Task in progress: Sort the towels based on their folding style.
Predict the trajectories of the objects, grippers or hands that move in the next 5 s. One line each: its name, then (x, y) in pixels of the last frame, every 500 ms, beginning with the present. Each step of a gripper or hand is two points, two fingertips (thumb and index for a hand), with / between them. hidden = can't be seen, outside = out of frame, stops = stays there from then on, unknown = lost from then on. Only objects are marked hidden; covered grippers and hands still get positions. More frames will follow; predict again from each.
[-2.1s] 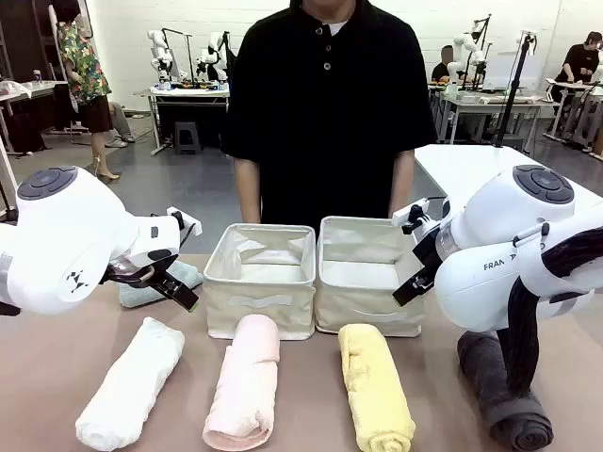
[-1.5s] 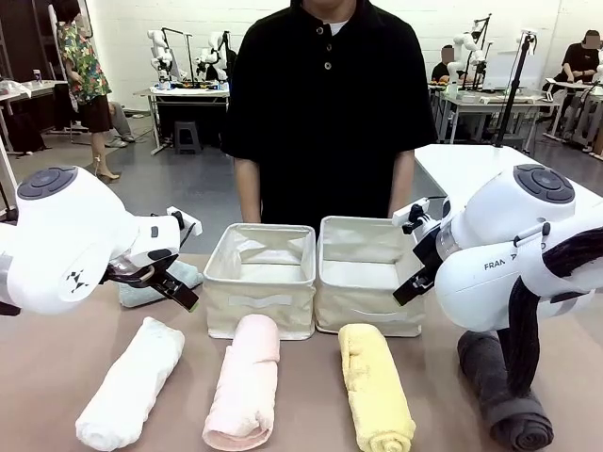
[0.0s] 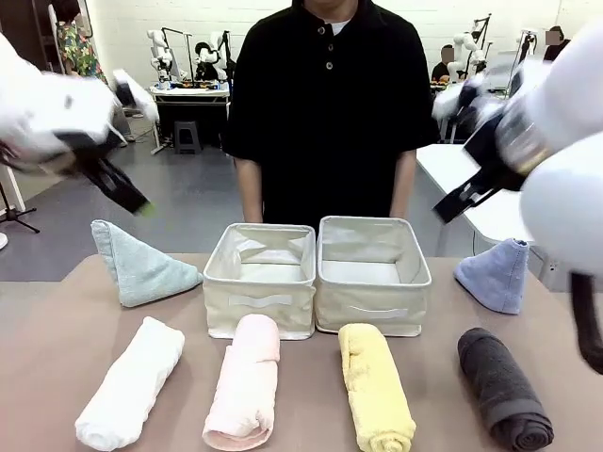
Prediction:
white rolled towel: (131, 384) (131, 384) (131, 384) (131, 384) (131, 384) (131, 384) (130, 382) (127, 375) (125, 369) (209, 322) (316, 266)
hand on the left: outside outside outside outside outside outside (258, 217)/(247, 233) (214, 276)/(178, 291) (169, 336)/(110, 348) (241, 307)/(200, 320) (341, 256)/(330, 270)
robot's left gripper: (148, 208)/(119, 175) (121, 162)/(92, 123) (119, 168)/(94, 136) (41, 139)/(51, 139) outside outside outside outside outside outside (38, 160)/(34, 139)
robot's right gripper: (489, 188)/(442, 216) (532, 147)/(474, 181) (528, 156)/(474, 180) (595, 167)/(581, 146) outside outside outside outside stops

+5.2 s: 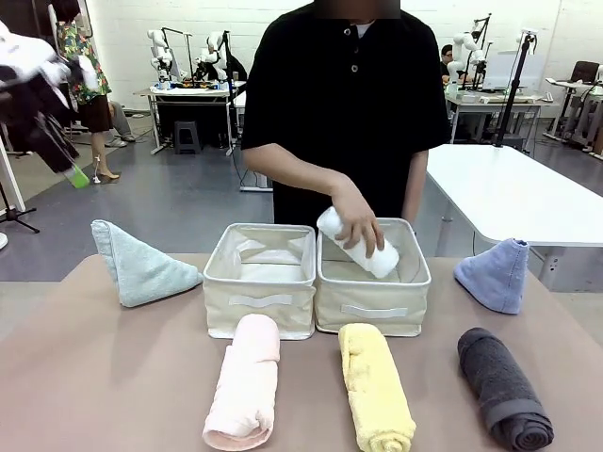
white rolled towel: (358, 243) (359, 249) (361, 256) (362, 261) stops
mint triangle-folded towel: (140, 267) (140, 267) (140, 267) (140, 267) (140, 267) (140, 267) (140, 267) (140, 267) (114, 250) (24, 205) (5, 197)
hand on the left: (382, 235)/(382, 250) (349, 231)/(348, 245) (317, 227)/(314, 240) outside outside outside outside (303, 204)/(301, 217) (286, 221)/(281, 236) (278, 321)/(234, 350) (269, 363)/(217, 398)
robot's left gripper: (80, 184)/(74, 160) (92, 231)/(85, 209) (96, 230)/(88, 210) (97, 231)/(89, 211) (116, 236)/(110, 219) (114, 249)/(110, 235) (111, 252)/(109, 243) (110, 249)/(109, 246) (100, 239)/(100, 237) outside outside

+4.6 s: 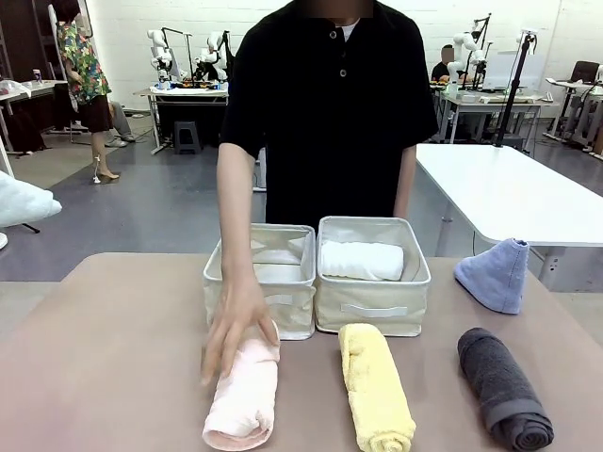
pink rolled towel: (245, 383) (243, 384) (341, 223) (358, 257) (367, 277) stops
mint triangle-folded towel: (4, 196) (5, 198) (5, 196) (11, 190) (42, 168) (144, 194) (156, 199) (172, 203) (227, 213) (250, 220) (250, 234)
hand on the left: (277, 345)/(224, 377) (268, 368)/(216, 403) (344, 214)/(330, 240) (383, 248)/(387, 268) (372, 266)/(392, 281) (318, 200)/(321, 209) outside outside outside outside outside
robot's left gripper: outside outside outside outside outside (91, 152)/(97, 149) (112, 163)/(117, 160) (121, 164)/(126, 161) (203, 173)/(207, 170) (224, 181)/(227, 177) (227, 196)/(230, 192)

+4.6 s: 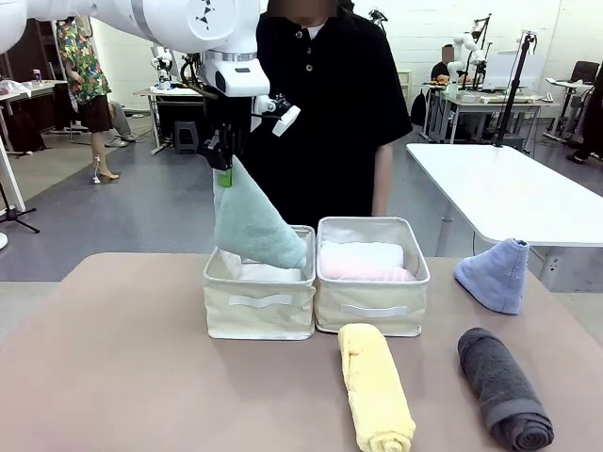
yellow rolled towel: (376, 390) (376, 390) (376, 390) (378, 387) (383, 380) (387, 373) (380, 244) (370, 271) (370, 288) (369, 295) (369, 295)
mint triangle-folded towel: (253, 221) (250, 238) (247, 254) (246, 266) (245, 270) stops
hand on the right: outside outside outside (406, 258)/(417, 282) (385, 299)/(403, 330) (365, 340)/(389, 377) (373, 219)/(385, 250) (351, 265)/(375, 287) (349, 275)/(366, 286) (363, 241)/(370, 250) outside
robot's left gripper: (226, 183)/(229, 179) (227, 199)/(230, 196) (225, 226)/(228, 222) (220, 255)/(223, 251) (219, 269)/(222, 264) (220, 279)/(229, 265) (219, 282)/(234, 259) (219, 283)/(235, 259) (221, 275)/(236, 251) (165, 180)/(184, 156) (80, 185)/(103, 159)

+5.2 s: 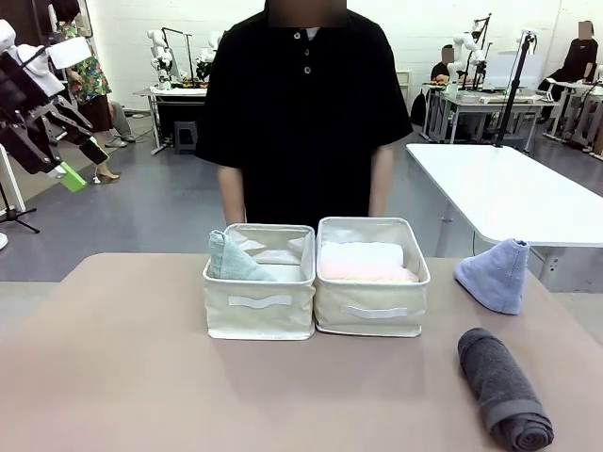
dark gray rolled towel: (504, 389) (504, 389) (504, 389) (504, 389) (504, 389) (504, 389) (504, 389) (498, 345) (459, 269) (367, 231) (366, 248)
hand on the right: outside outside outside outside (385, 193)/(381, 202) (424, 238)/(437, 256) (457, 332)/(510, 355) (457, 336)/(523, 345) (429, 266)/(473, 265) (351, 222)/(361, 247) (339, 230)/(353, 247)
robot's left gripper: (80, 189)/(103, 163) (80, 185)/(103, 159) (47, 154)/(75, 142) outside outside stops
robot's right gripper: outside outside outside outside outside outside outside outside outside outside outside/(600, 232)

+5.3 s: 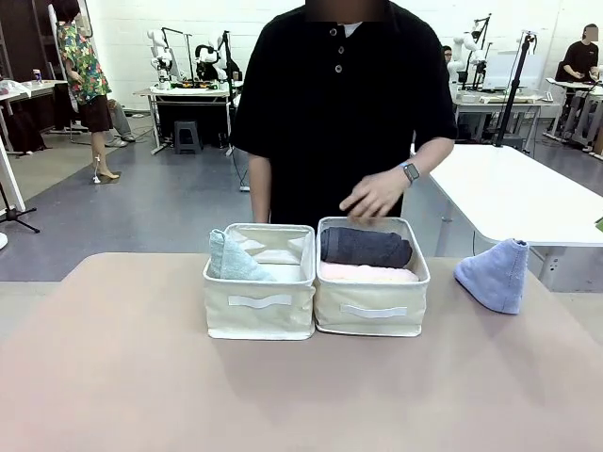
blue triangle-folded towel: (496, 276) (496, 276) (496, 276) (496, 276) (496, 276) (497, 276) (497, 276) (520, 245) (556, 197) (569, 176) (569, 178)
robot's right gripper: outside (559, 220)/(536, 235) (541, 232)/(508, 244) (541, 237)/(507, 248) (532, 252)/(499, 260) (524, 257)/(501, 263) (517, 261)/(509, 263) (521, 257)/(515, 259) (593, 169)/(586, 172) outside outside

